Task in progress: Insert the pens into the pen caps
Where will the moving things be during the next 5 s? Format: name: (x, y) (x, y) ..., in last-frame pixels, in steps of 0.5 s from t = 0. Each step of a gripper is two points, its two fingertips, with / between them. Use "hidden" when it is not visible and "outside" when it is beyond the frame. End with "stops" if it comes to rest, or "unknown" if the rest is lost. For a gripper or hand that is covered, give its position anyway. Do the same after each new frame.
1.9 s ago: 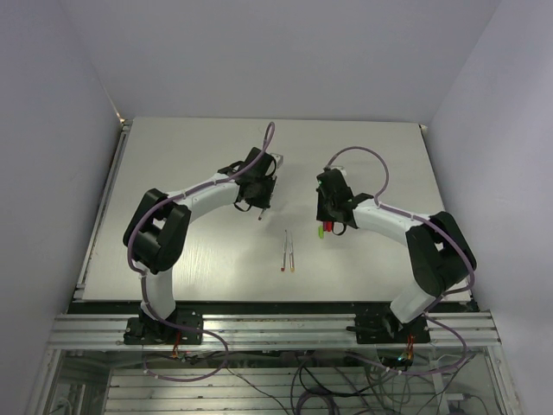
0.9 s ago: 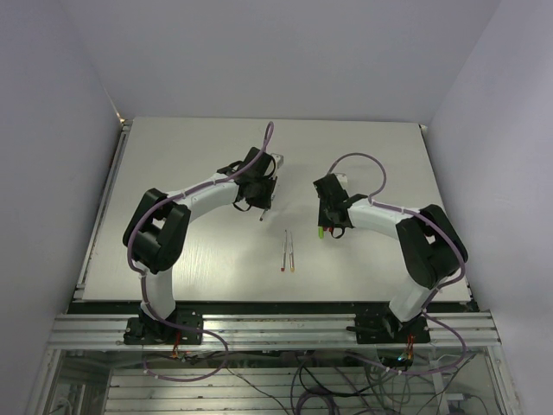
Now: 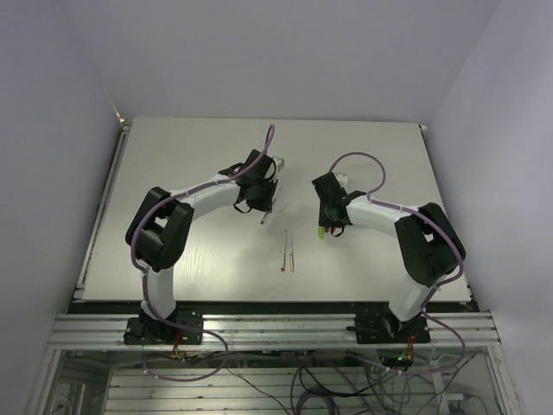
white pen with magenta end: (270, 204) (270, 204) (270, 201) (287, 184) (297, 175) (300, 173) (301, 172) (301, 172) (300, 170) (296, 168) (287, 162)
magenta pen cap: (327, 227) (326, 227) (321, 216) hidden (317, 143) (315, 143) (312, 145) (308, 147) (304, 148) (298, 147) (289, 142)
robot's left gripper: (271, 210)/(271, 210) (270, 210)/(270, 210) (270, 207)/(270, 207) (285, 191)/(285, 191) (298, 179)/(298, 179) (300, 178)/(300, 178) (300, 178)/(300, 178) (301, 177)/(301, 177) (299, 175)/(299, 175) (296, 170)/(296, 170) (291, 168)/(291, 168)
robot's right gripper: (324, 223)/(329, 224) (325, 224)/(327, 224) (320, 211)/(322, 211) (317, 163)/(318, 163) (320, 145)/(321, 145) (318, 139)/(319, 139) (315, 141)/(316, 141) (312, 142)/(313, 142) (303, 148)/(305, 148) (298, 146)/(300, 146) (293, 146)/(294, 146)

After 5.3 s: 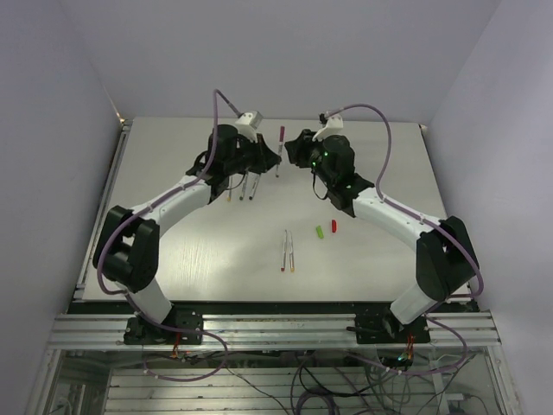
white pen with magenta end: (279, 155) (265, 171) (265, 177) (266, 183) (272, 187) (276, 188) hidden hidden (276, 188) stops
magenta pen cap: (282, 134) (270, 152) (270, 159) (271, 167) (278, 173) (281, 174) hidden hidden (281, 174) stops
robot's left gripper: (280, 159)/(280, 159) (266, 175)/(266, 175) (267, 180)/(267, 180) (267, 186)/(268, 186) (266, 188)/(270, 189) (269, 178)/(273, 178) (275, 210)/(279, 211) (279, 239)/(285, 242) (283, 246)/(291, 251) (281, 250)/(288, 255) (277, 248)/(284, 253)
robot's right gripper: (287, 143)/(296, 143) (311, 132)/(331, 135) (321, 151)/(342, 156) (321, 155)/(342, 161) (321, 158)/(341, 163) (323, 157)/(344, 163) (338, 166)/(358, 173) (347, 182)/(367, 190) (352, 185)/(370, 193) stops

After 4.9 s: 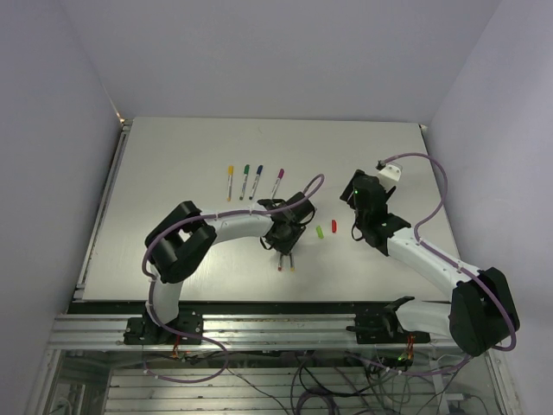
white pen with red end: (283, 251) (278, 250) (277, 248) (276, 226) (277, 216) (278, 213) (278, 212) (279, 210) (284, 196) (303, 177) (305, 176)
red pen cap: (334, 226) (334, 226) (334, 226) (334, 226) (334, 226) (334, 226) (334, 226) (334, 224) hidden (325, 153) (321, 145)
white pen with yellowish end: (292, 252) (293, 253) (303, 264) (311, 272) stops
robot's left gripper: (279, 248)/(285, 253) (270, 255)/(276, 259) (272, 256)/(272, 256) (268, 233)/(268, 233) (274, 226)/(274, 226) (273, 221)/(273, 221) (274, 221)/(274, 221) (275, 219)/(275, 219) (280, 206)/(280, 206) (300, 188)/(300, 188) (302, 188)/(302, 188)
robot's right gripper: (351, 185)/(369, 193) (352, 185)/(370, 193) (353, 189)/(370, 197) (346, 210)/(361, 215) (339, 219)/(350, 221) (332, 221)/(343, 223) (332, 223)/(340, 224) (334, 221)/(335, 221) (331, 183)/(333, 184) (327, 150)/(329, 150) (323, 142)/(325, 142)

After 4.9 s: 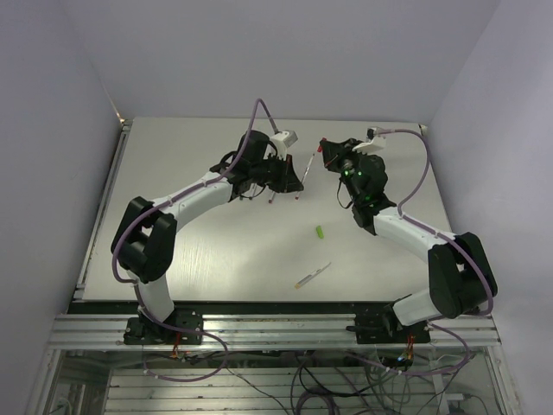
red pen cap: (321, 145) (319, 145) (316, 147) (316, 148) (317, 147) (316, 148) (316, 148) (314, 150) (312, 152) (308, 156) (303, 155)
robot's right gripper: (324, 141)/(325, 142) (321, 142)/(323, 142) (318, 144)/(319, 144) (318, 145)/(319, 145) (319, 143)/(320, 144) (318, 145)/(319, 145) (317, 145)/(319, 145) (316, 147)/(317, 147) (314, 148)/(315, 148) (308, 154)/(309, 154) (303, 153)/(304, 153)

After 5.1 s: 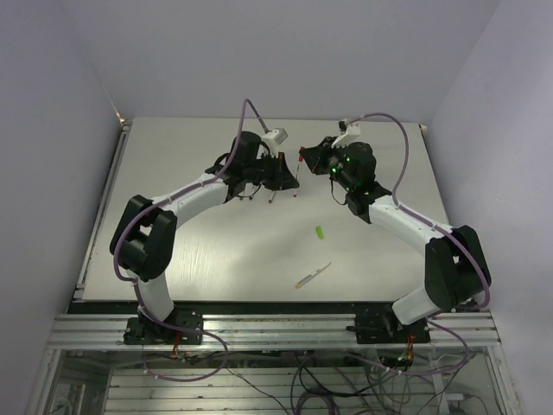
white pen with red end: (298, 175) (293, 174) (276, 175) (269, 175) (266, 179) stops
red pen cap: (302, 154) (296, 154) (279, 156) (274, 157) (270, 162) (271, 164) (276, 170) (276, 170) hidden (276, 170) (276, 170)
robot's left gripper: (297, 183)/(297, 183) (292, 183)/(292, 183) (273, 185)/(273, 185) (267, 185)/(267, 185) (264, 187)/(264, 187) (263, 187)/(264, 187) (263, 188)/(266, 189) (265, 175)/(268, 175) (281, 204)/(285, 207) (305, 233)/(310, 241) (310, 251)/(316, 260)
robot's right gripper: (301, 153)/(302, 153) (296, 152)/(298, 152) (304, 134)/(319, 135) (318, 154)/(333, 156) (320, 156)/(334, 158) (320, 157)/(334, 159) (319, 159)/(332, 162) (320, 163)/(333, 165) (349, 171)/(362, 178) (374, 175)/(385, 184) (374, 179)/(384, 188)

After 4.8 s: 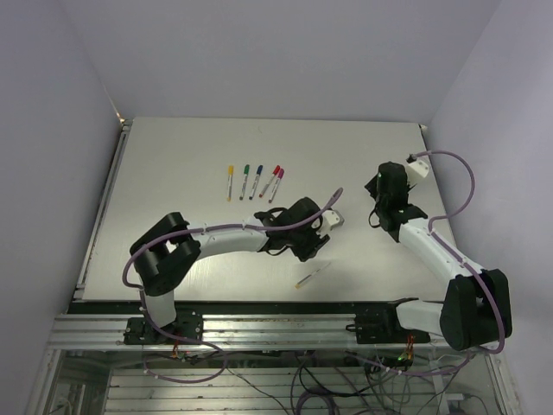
white pen with yellowish end: (313, 276) (313, 276) (313, 276) (313, 276) (313, 272) (309, 264) (296, 245) (290, 239) stops
robot's left gripper: (309, 247)/(315, 256) (306, 263)/(311, 273) (308, 265)/(313, 275) (308, 269)/(312, 280) (313, 272)/(313, 273) (307, 265)/(307, 265) (292, 241)/(292, 241) (285, 239)/(286, 240) stops
robot's right gripper: (376, 179)/(387, 187) (372, 183)/(381, 190) (370, 185)/(379, 192) (368, 186)/(377, 193) (367, 187)/(376, 195) (363, 190)/(370, 195) (338, 189)/(348, 192) (325, 209)/(334, 209) (318, 224)/(325, 223) (316, 233)/(322, 232) (317, 229)/(320, 228)

